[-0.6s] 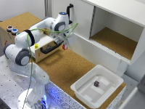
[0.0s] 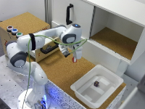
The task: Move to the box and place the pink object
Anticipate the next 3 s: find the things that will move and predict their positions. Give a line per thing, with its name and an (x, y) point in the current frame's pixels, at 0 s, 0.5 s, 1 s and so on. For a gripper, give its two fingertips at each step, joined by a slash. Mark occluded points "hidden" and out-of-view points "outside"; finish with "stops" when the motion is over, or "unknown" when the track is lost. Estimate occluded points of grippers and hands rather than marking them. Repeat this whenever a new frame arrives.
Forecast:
pink block: (75, 60) (84, 72) (93, 82) (99, 86) (101, 88) stops
gripper: (76, 57)/(75, 55) (84, 70)/(84, 67) (94, 80)/(94, 77) (101, 85)/(102, 82) (102, 88)/(103, 85) (102, 87)/(103, 84) (103, 86)/(105, 78)

